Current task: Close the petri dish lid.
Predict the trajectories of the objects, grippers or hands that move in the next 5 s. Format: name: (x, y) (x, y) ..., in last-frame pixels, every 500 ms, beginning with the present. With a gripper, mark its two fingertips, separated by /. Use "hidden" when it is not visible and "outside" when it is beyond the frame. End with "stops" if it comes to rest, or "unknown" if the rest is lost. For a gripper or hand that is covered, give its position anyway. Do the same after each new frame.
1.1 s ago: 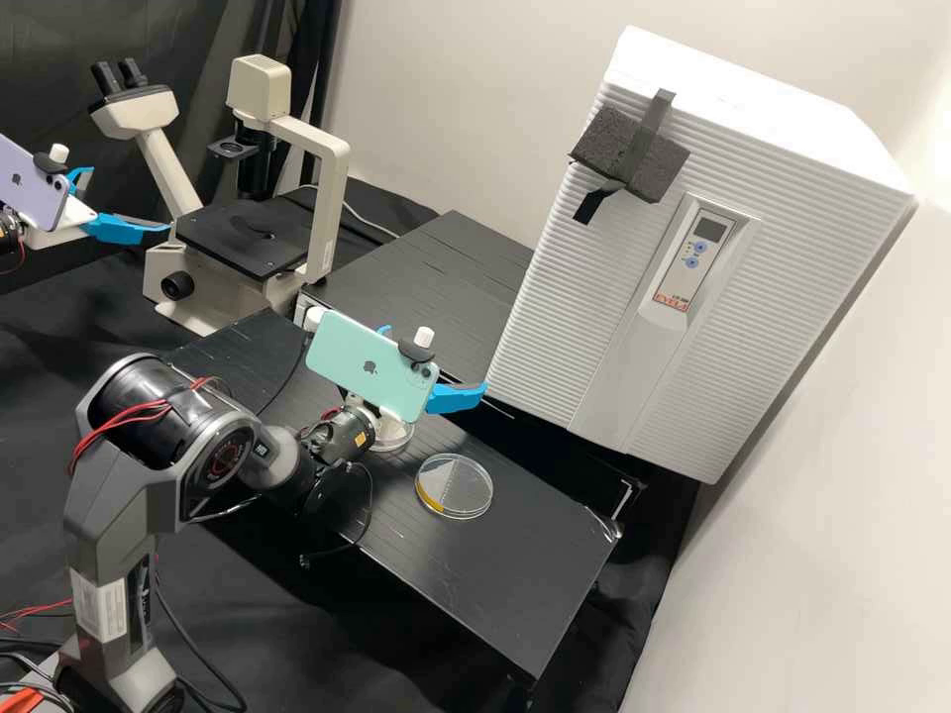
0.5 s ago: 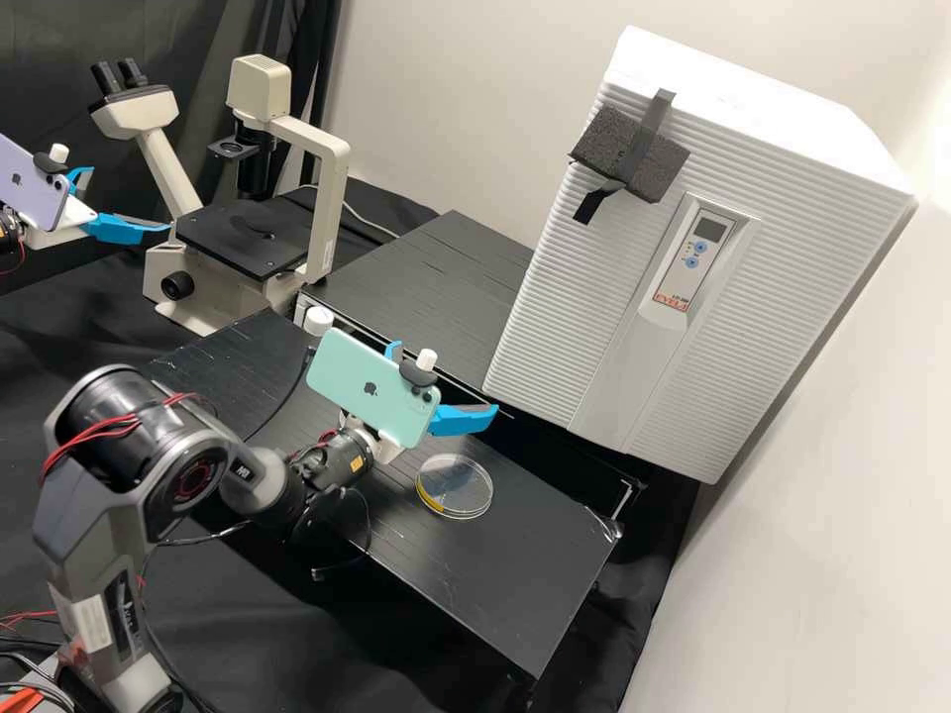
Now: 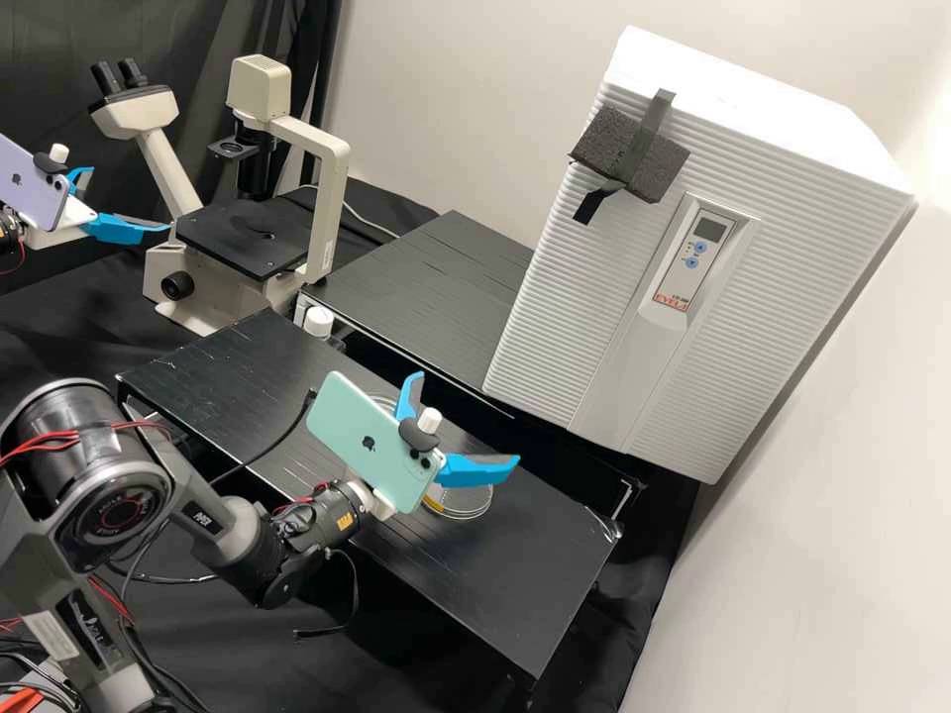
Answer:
clear petri dish lid: (453, 486) (453, 486) (453, 486) (453, 486) (453, 486) (453, 485) (453, 485) (439, 470) (404, 435) (369, 400) (364, 398)
robot's right gripper: (508, 464)/(418, 381) (510, 501)/(426, 413) (507, 514)/(425, 425) (509, 517)/(427, 429) (503, 523)/(421, 440) (496, 509)/(431, 445) (497, 509)/(431, 447) (497, 508)/(431, 445) (481, 466)/(409, 402) (420, 414)/(335, 365) (415, 410)/(332, 365)

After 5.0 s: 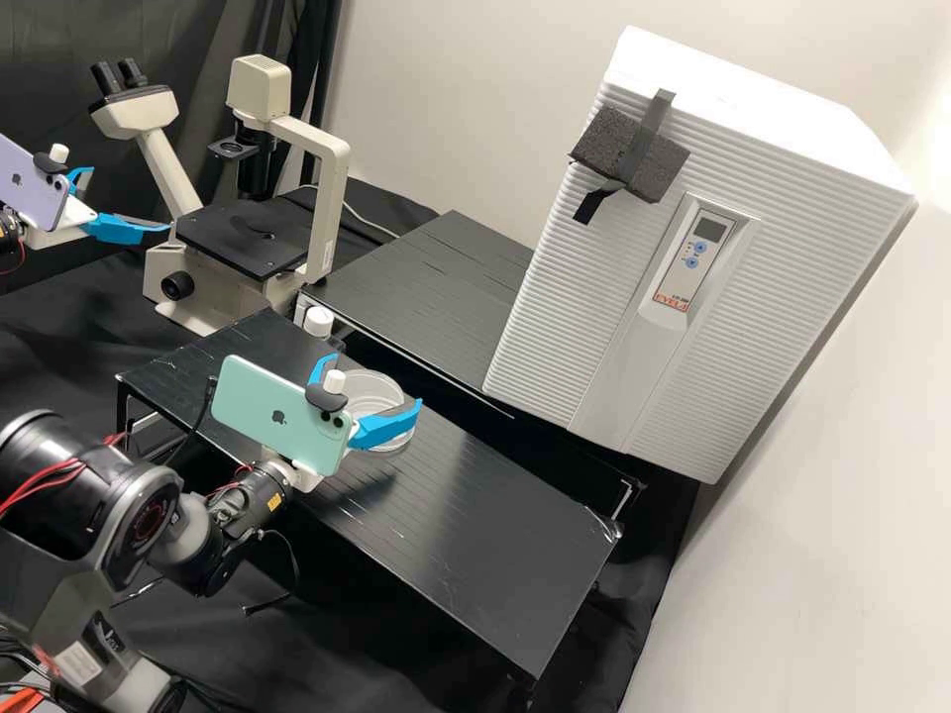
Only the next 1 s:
clear petri dish lid: (364, 398) (371, 413) (376, 417)
robot's right gripper: (415, 410)/(332, 365) (421, 420)/(342, 374) (432, 432)/(334, 375)

